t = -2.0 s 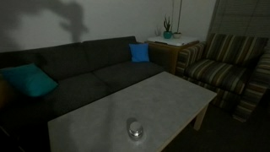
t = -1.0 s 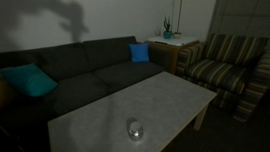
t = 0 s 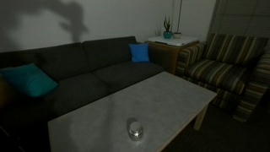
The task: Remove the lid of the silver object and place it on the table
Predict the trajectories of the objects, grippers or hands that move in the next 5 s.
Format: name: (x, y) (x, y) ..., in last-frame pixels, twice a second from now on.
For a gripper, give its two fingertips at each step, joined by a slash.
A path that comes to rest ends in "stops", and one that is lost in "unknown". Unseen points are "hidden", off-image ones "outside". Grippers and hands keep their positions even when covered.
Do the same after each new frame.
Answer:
gripper: outside outside outside outside outside outside outside (113, 27)/(101, 31) (124, 55)/(110, 54) stops

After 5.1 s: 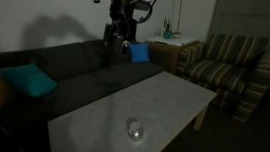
gripper: (124, 54)/(110, 53) (130, 64)/(118, 62) (132, 85)/(121, 81) (134, 84)/(123, 80) (140, 106)/(130, 99) (140, 116)/(130, 108) (141, 114)/(130, 107) (144, 128)/(131, 121) (152, 128)/(137, 124) (150, 127)/(135, 124) (141, 130)/(127, 124)

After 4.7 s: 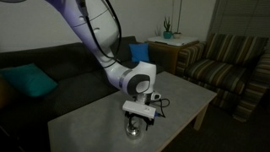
gripper: (147, 129)/(131, 124) (140, 130)/(126, 122) (139, 127)/(127, 118) (136, 127)/(127, 117) (134, 133)/(127, 122) (135, 135)/(128, 123) (134, 135)/(127, 123) (134, 134)/(127, 122) (136, 133)/(128, 121) (136, 132)/(126, 121) (134, 133)/(126, 123)

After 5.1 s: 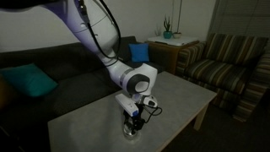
round silver lid: (130, 127) (131, 126) (135, 128) (132, 126) (130, 124) (122, 122) (118, 122) (120, 120) (119, 121) (118, 121) (116, 121)
gripper: (133, 133)/(126, 124) (133, 132)/(127, 124) (137, 134)/(131, 126) (137, 134)/(130, 126) (134, 130)/(126, 123) (127, 127)/(118, 122) (121, 126)/(113, 121) (124, 125)/(116, 120) (122, 127)/(113, 122) (121, 125)/(111, 121) (119, 124)/(109, 120)

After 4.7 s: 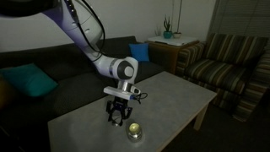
round silver lid: (117, 121) (114, 122) (111, 122) (110, 121) (109, 118) (103, 119) (103, 120) (106, 121) (109, 124) stops
gripper: (121, 125)/(111, 121) (115, 123)/(107, 118) (109, 127)/(103, 121) (111, 127)/(108, 119) (110, 122)/(108, 113) (103, 125)/(103, 116) (102, 126)/(102, 117) (106, 126)/(108, 117) (107, 129)/(112, 122) (105, 127)/(113, 122) (101, 127)/(113, 121)

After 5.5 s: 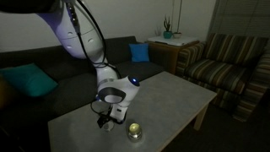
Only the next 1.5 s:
gripper: (102, 127)/(114, 121) (102, 129)/(114, 121) (106, 134)/(118, 124) (107, 136)/(119, 125)

